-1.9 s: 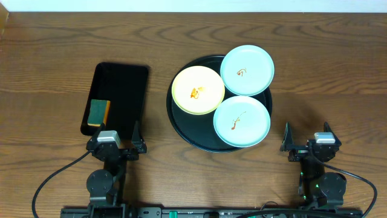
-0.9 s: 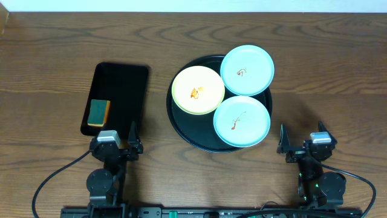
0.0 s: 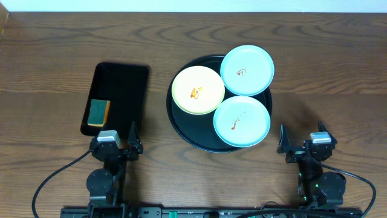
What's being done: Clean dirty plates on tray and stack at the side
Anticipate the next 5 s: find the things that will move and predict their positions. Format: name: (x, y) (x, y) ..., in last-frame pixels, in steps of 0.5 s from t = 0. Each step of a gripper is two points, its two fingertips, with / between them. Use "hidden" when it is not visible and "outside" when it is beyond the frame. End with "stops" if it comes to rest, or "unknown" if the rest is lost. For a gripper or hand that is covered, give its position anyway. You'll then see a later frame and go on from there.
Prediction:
robot's left gripper: (108, 125)/(133, 123) (108, 125)/(133, 123) (108, 125)/(133, 123) (107, 125)/(133, 123) (108, 124)/(133, 122) (111, 130)/(135, 127) (105, 119)/(132, 116) (92, 102)/(119, 98) (85, 101)/(109, 96) (86, 105)/(109, 100) (80, 108)/(102, 102)
robot's right gripper: (283, 125)/(317, 123) (283, 125)/(317, 123) (283, 125)/(317, 123) (283, 125)/(317, 123) (283, 126)/(315, 125) (285, 113)/(318, 115) (275, 107)/(305, 107) stops

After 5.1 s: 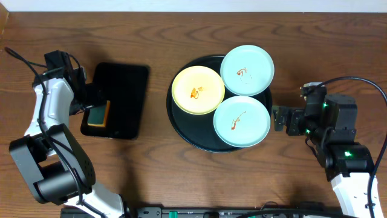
green and yellow sponge: (99, 113) (99, 113) (99, 113) (99, 113) (111, 112) (117, 111) (119, 112) (119, 112) (120, 112) stops
robot's left gripper: (80, 108)/(102, 102) (86, 109)/(108, 102) (88, 110)/(109, 104) (91, 114)/(112, 107) (101, 111)/(118, 107) (109, 110)/(127, 107) (114, 118)/(125, 117) (117, 118)/(123, 117) (106, 114)/(128, 111) (110, 116)/(132, 113) (118, 115)/(125, 114)

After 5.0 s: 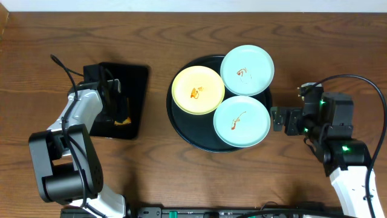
green and yellow sponge: (122, 111) (122, 111) (122, 111) (122, 111) (122, 111) (122, 111) (120, 106) (119, 96) (124, 95) (184, 86) (229, 109)
robot's left gripper: (118, 115)/(125, 114) (121, 114)/(122, 114) (121, 114)/(123, 114) (120, 115)/(123, 114) (121, 114)/(122, 114) (117, 115)/(127, 114) (121, 116)/(122, 116) (114, 99)/(117, 99) (123, 98)/(124, 98) (185, 87)/(186, 87) (225, 110)/(226, 110)
robot's right gripper: (272, 109)/(302, 109) (270, 111)/(293, 111) (266, 118)/(279, 119) (266, 123)/(270, 124) (265, 124)/(265, 124) stops

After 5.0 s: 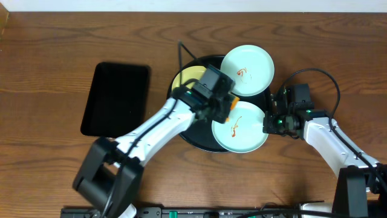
green and yellow sponge: (229, 109) (232, 116) (236, 123) (239, 119) (249, 109) (243, 115) (239, 129) (228, 125) (202, 112) (169, 98) (136, 83)
light blue plate: (240, 127) (240, 127) (240, 127) (240, 127) (240, 127) (240, 128) (239, 128) (239, 128) (240, 125) (242, 122) (244, 119)
robot's left gripper: (225, 110)/(226, 110) (242, 124)/(243, 125) (236, 126)/(237, 126) (230, 124)/(231, 125) (248, 106)/(249, 107) (242, 116)/(243, 117) (234, 135)/(235, 135) (232, 128)/(233, 129) (223, 104)/(224, 104) (171, 79)/(173, 79) (127, 74)/(129, 74)

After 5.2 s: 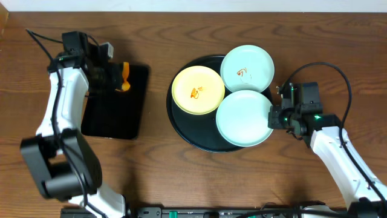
green and yellow sponge: (122, 77) (119, 93) (122, 99) (130, 96) (142, 93) (149, 89) (155, 87) stops
black rectangular tray: (115, 101) (115, 101) (115, 101) (115, 101) (122, 99) (129, 96) (134, 97) stops
light blue plate: (244, 118) (259, 101) (272, 87) (282, 82) (282, 82) (282, 85) (282, 85) (283, 86) (298, 92) (321, 100) (329, 104)
robot's left gripper: (120, 81)/(122, 81) (116, 96)/(119, 96) (118, 102)/(128, 100) (126, 100)/(137, 99) (139, 95)/(150, 95) (144, 90)/(155, 90) (151, 89)/(162, 89) (151, 90)/(162, 90) stops
robot's right gripper: (273, 114)/(273, 114) (288, 93)/(288, 93) (294, 77)/(294, 77) (303, 75)/(303, 75) (303, 77)/(303, 77) (303, 80)/(303, 80) (303, 80)/(303, 80) (303, 80)/(303, 80) (327, 96)/(327, 96) (360, 116)/(360, 116) (356, 117)/(356, 117)

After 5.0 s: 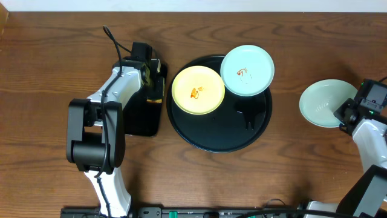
yellow plate: (198, 90) (198, 90) (198, 90) (198, 90) (198, 90) (198, 99) (196, 112) stops
robot's left gripper: (150, 93)/(162, 93) (150, 93)/(162, 93) (150, 93)/(162, 93) (150, 93)/(162, 93) (150, 93)/(162, 93) (150, 94)/(162, 94) (149, 90)/(160, 91) (146, 89)/(158, 90) (145, 86)/(160, 86) (147, 92)/(161, 93) (151, 97)/(157, 97)
robot's right gripper: (356, 117)/(356, 117) (346, 110)/(359, 120) (304, 99)/(319, 103) (251, 94)/(267, 92) (221, 101)/(235, 101) (216, 107)/(219, 107) (220, 113)/(221, 113) (233, 110)/(233, 110) (228, 111)/(237, 111) (227, 110)/(237, 110) (227, 111)/(234, 111)

